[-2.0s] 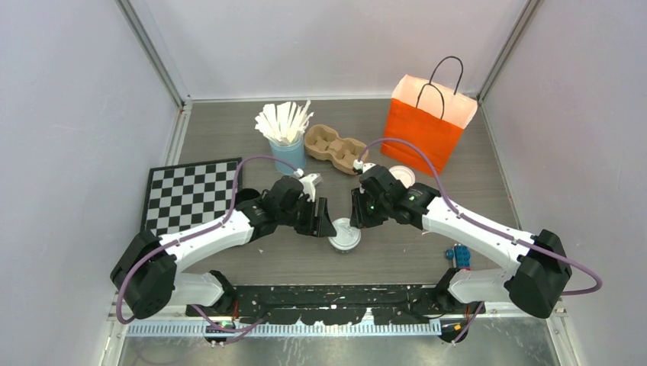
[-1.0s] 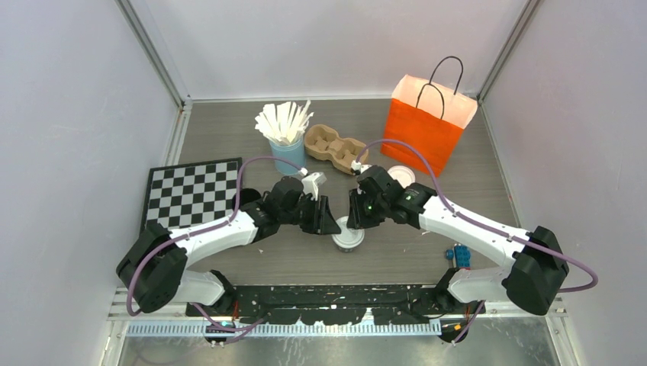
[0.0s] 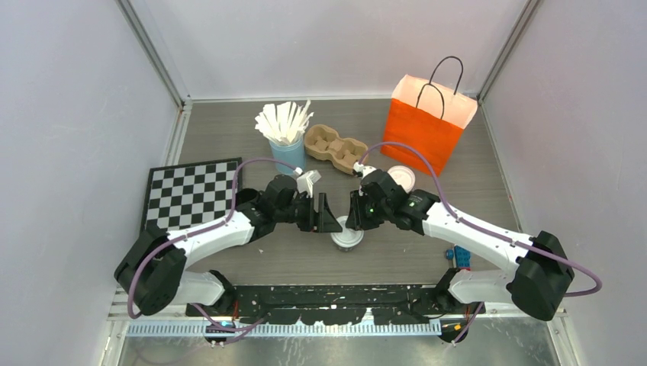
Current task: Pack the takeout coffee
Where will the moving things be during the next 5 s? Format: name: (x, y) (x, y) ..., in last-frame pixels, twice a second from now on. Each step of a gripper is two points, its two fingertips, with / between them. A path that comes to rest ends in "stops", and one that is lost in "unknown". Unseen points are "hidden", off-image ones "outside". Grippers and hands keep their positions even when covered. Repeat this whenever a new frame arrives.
black coffee cup with white lid: (348, 234) (348, 233) (348, 232) (348, 232) (351, 233) (354, 234) (352, 232) (354, 233) (355, 235) (356, 233) (360, 228)
robot's left gripper: (329, 227)/(341, 228) (329, 231)/(338, 231) (331, 230)/(337, 229) (333, 230)/(339, 229) (337, 226)/(343, 226) (340, 226)/(345, 227) (338, 225)/(343, 225) (336, 223)/(349, 224) (312, 203)/(336, 211) (277, 217)/(299, 235) (269, 221)/(291, 241)
robot's right gripper: (348, 226)/(352, 225) (346, 226)/(351, 225) (348, 227)/(352, 226) (349, 225)/(353, 225) (357, 213)/(366, 212) (361, 217)/(370, 217) (360, 224)/(365, 225) (363, 219)/(378, 220) (364, 224)/(380, 222) (361, 221)/(374, 219) (363, 219)/(368, 217)

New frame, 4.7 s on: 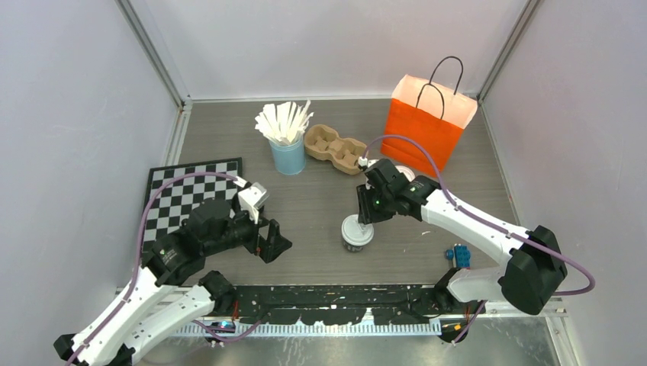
black coffee cup with white lid: (357, 233) (364, 224) (396, 222) (402, 221) stops
robot's right gripper: (361, 221)/(369, 218) (374, 215)/(378, 214) (407, 215)/(412, 216) (413, 215)/(421, 217) (406, 196)/(422, 199) (381, 181)/(391, 179) (387, 177)/(390, 176) stops

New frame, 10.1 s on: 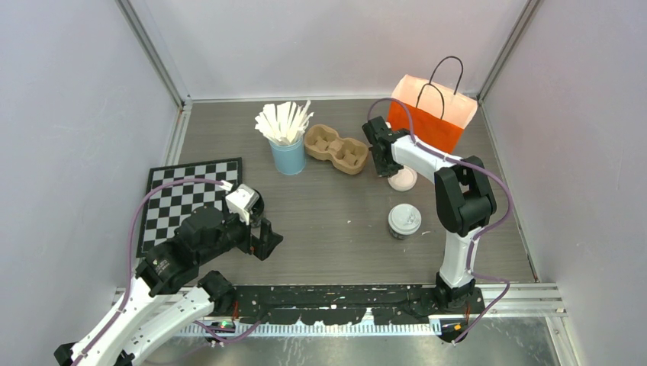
white plastic lid: (402, 179) (401, 178) (401, 178) (392, 179) (372, 199) (362, 216) (364, 217) (366, 218) (367, 218) (368, 218) (373, 214)
open black cup: (251, 204) (251, 204) (251, 204) (251, 204) hidden (252, 207) (253, 207) (255, 206) (256, 205) (256, 195) (264, 184)
robot's left gripper: (257, 219)/(283, 236) (257, 219)/(283, 236) (256, 218)/(282, 234) (246, 215)/(274, 223) (242, 205)/(265, 211) (248, 203)/(260, 206) (258, 200)/(264, 202) (260, 202)/(263, 202) (263, 191)/(263, 191) (259, 186)/(260, 186) (261, 175)/(262, 176)
robot's right gripper: (390, 175)/(390, 175) (390, 175)/(390, 175) (390, 174)/(390, 174) (379, 171)/(379, 171) (368, 200)/(368, 200) (363, 215)/(363, 215) (364, 215)/(364, 215) (365, 216)/(365, 216) (366, 217)/(367, 217) (366, 217)/(366, 217) (372, 212)/(372, 212)

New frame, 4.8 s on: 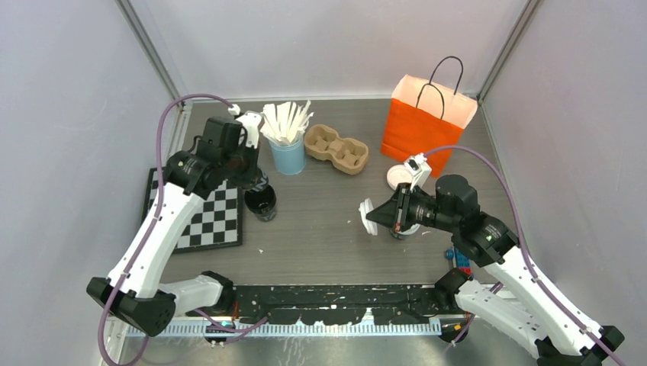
white plastic lid: (369, 216) (383, 208) (400, 215) (404, 216) (385, 225) (365, 233) (357, 242) (357, 246) (343, 236) (301, 203) hidden
open black cup: (254, 178) (289, 197) (326, 224) hidden hidden (330, 226) stops
robot's left gripper: (256, 172)/(256, 172) (290, 194)/(291, 194) (332, 223)/(332, 224) (341, 233)/(343, 235) (330, 211)/(340, 226) (321, 226)/(318, 261) (349, 226)/(339, 258) (360, 230)/(349, 257) (355, 231)/(351, 243) (333, 216)/(335, 223) (301, 192)/(313, 203)
robot's right gripper: (368, 215)/(368, 215) (382, 207)/(383, 207) (398, 213)/(399, 213) (403, 213)/(403, 213) (395, 222)/(395, 222) (369, 236)/(369, 235) (358, 242)/(358, 242) (358, 244)/(358, 244) (358, 238)/(358, 238) (361, 218)/(368, 213) (358, 206)/(368, 200)

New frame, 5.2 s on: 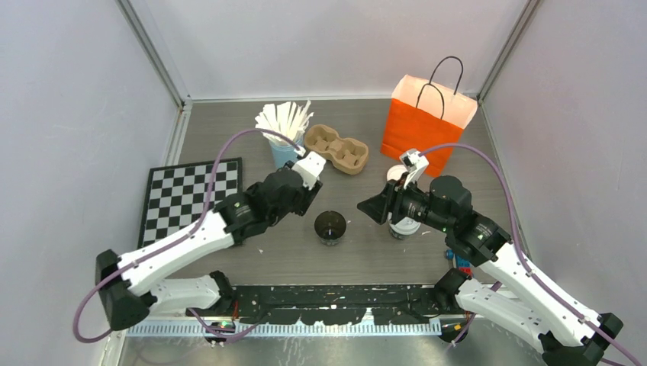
white plastic lid: hidden (306, 183) (307, 184) (310, 181) (317, 175) (325, 190) (332, 196) (337, 196) (337, 194) (330, 200) (325, 215)
robot's left gripper: (296, 183)/(309, 193) (309, 180)/(318, 186) (314, 187)/(319, 191) (317, 191)/(317, 191) (321, 174)/(322, 174) (326, 192)/(326, 192) (334, 199)/(334, 199) (336, 196)/(336, 197) (336, 196)/(336, 196) (333, 196)/(333, 196) (330, 197)/(331, 198)
robot's right gripper: (359, 205)/(369, 199) (369, 207)/(379, 200) (371, 206)/(382, 200) (372, 207)/(383, 200) (356, 207)/(369, 196) (342, 214)/(353, 182) (339, 215)/(349, 180) (334, 216)/(344, 182) (334, 210)/(346, 178) (335, 211)/(343, 187) (336, 219)/(345, 191)

